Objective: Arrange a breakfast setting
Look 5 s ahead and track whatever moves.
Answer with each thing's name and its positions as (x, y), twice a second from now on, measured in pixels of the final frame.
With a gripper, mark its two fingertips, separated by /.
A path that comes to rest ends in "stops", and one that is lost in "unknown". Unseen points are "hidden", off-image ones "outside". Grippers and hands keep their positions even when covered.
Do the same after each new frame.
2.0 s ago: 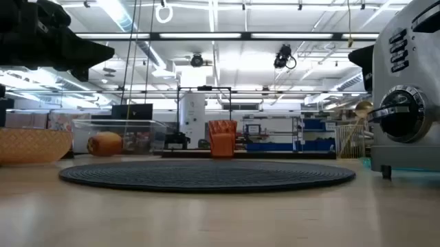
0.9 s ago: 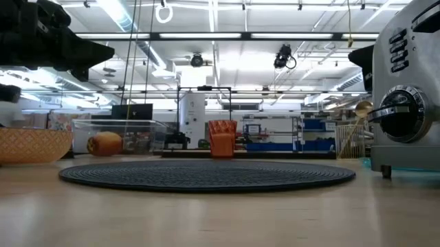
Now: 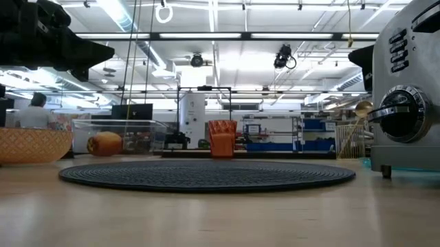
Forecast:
translucent teal plate: (410, 163) (410, 163) (410, 163) (410, 163) (410, 163) (410, 163) (410, 163) (410, 163) (410, 163) (406, 155) (315, 117)
robot's left gripper: (115, 54)/(114, 52) (115, 53)/(114, 52) (116, 45)/(115, 42) (136, 27)/(136, 26) (178, 14)/(179, 14) outside outside outside outside outside outside
robot's right gripper: (348, 57)/(346, 59) (348, 57)/(346, 59) (348, 57)/(346, 59) (338, 44)/(338, 46) (332, 23)/(332, 24) (324, 71)/(327, 73) (342, 138)/(356, 136) (357, 160)/(372, 153) (371, 170)/(382, 164) (364, 159)/(366, 158) (282, 107)/(283, 107)

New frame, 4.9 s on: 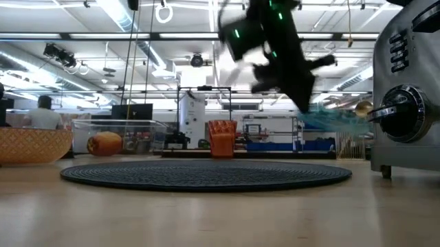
translucent teal plate: (338, 121) (223, 101) (144, 107) (130, 140) (132, 154) (133, 168) stops
orange patterned bowl: (27, 146) (27, 146) (27, 146) (27, 146) (27, 146) (27, 146) (27, 146) (27, 146) (27, 146) (27, 146) (58, 124)
robot's left gripper: outside outside outside outside outside outside (107, 55)/(111, 43) (52, 94)/(59, 91) (51, 128)/(74, 127) (61, 145)/(76, 146) (62, 135)/(65, 135)
robot's right gripper: (303, 113)/(303, 113) (210, 76)/(210, 76) (204, 123)/(203, 122) (195, 137)/(194, 137) (199, 139)/(193, 136) (192, 112)/(181, 106) (210, 18)/(214, 21) outside (268, 9)/(269, 12) (273, 25)/(274, 27) (283, 16)/(283, 17)

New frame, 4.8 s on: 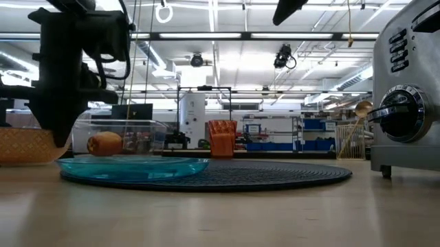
translucent teal plate: (133, 168) (133, 168) (133, 168) (133, 168) (133, 168) (133, 168) (134, 168) (134, 167) (134, 167) (135, 167) (142, 167)
orange patterned bowl: (26, 146) (107, 91) (155, 82) (183, 104) (210, 125) (215, 136) (215, 143) (214, 146) (214, 146) (215, 146) (221, 146)
robot's left gripper: (59, 146)/(62, 146) (94, 83)/(95, 83) (189, 73)/(188, 72) (200, 129)/(198, 130) (201, 131)/(198, 132) (200, 140)/(197, 141) (197, 143)/(193, 144) (193, 128)/(185, 130) (136, 125)/(133, 125) (150, 160)/(148, 163) (161, 162)/(159, 165)
robot's right gripper: (275, 25)/(275, 26) (294, 2)/(295, 4) (301, 6)/(300, 8) (307, 13)/(305, 15) (305, 11)/(303, 14) (302, 10)/(301, 12) (302, 9)/(301, 12) (303, 9)/(302, 13) (272, 58)/(271, 60) (269, 124)/(264, 122) (292, 159)/(286, 156)

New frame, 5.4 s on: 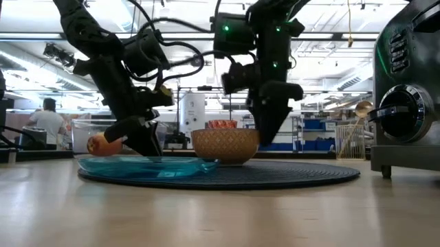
robot's left gripper: (157, 163)/(155, 167) (157, 163)/(155, 167) (156, 163)/(155, 167) (158, 163)/(157, 166) (158, 163)/(157, 166) (158, 163)/(157, 166) (161, 145)/(160, 147) (183, 42)/(184, 31) outside outside outside
robot's right gripper: (264, 147)/(259, 145) (274, 137)/(268, 135) (227, 111)/(224, 112) (228, 134)/(221, 134) (236, 135)/(228, 137) (232, 114)/(226, 116) (238, 55)/(238, 61) (242, 50)/(246, 56) (230, 31)/(234, 38) (223, 2)/(234, 20) (232, 1)/(242, 19)

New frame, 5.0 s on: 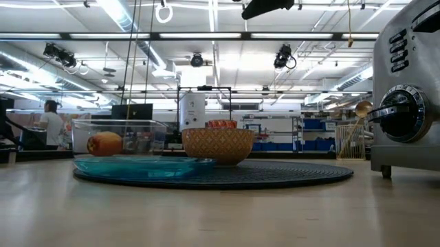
white and red cereal box: hidden hidden hidden hidden (12, 31) (41, 34) (56, 32) (66, 27) (69, 22) (107, 7) hidden
robot's right gripper: (232, 1)/(242, 19) outside/(245, 10) outside/(244, 9) outside outside/(145, 10) (90, 12)/(121, 49) (96, 29)/(123, 60) (100, 28)/(116, 48) (102, 20)/(117, 41) outside/(155, 5) outside

